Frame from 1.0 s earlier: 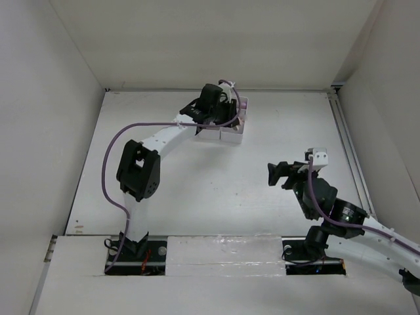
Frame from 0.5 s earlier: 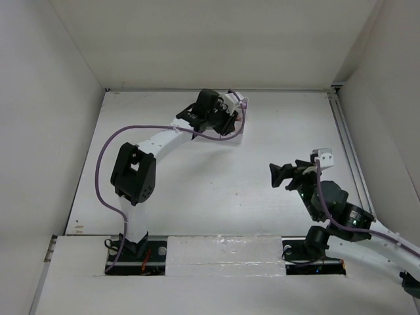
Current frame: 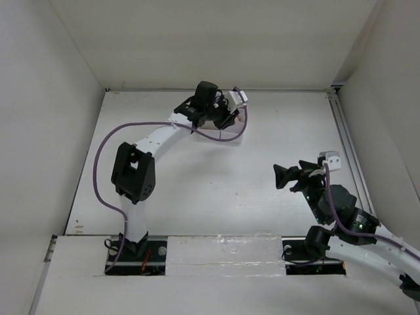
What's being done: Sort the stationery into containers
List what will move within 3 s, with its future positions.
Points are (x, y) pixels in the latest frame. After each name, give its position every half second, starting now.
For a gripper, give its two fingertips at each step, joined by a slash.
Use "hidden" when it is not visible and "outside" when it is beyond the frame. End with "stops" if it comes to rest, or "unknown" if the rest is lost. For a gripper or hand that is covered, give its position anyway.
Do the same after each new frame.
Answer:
robot's left gripper: (232, 117)/(234, 122) (232, 123)/(234, 127) (233, 125)/(234, 129) (231, 124)/(232, 128) (231, 121)/(233, 126) (232, 115)/(235, 125) (208, 79)/(231, 92)

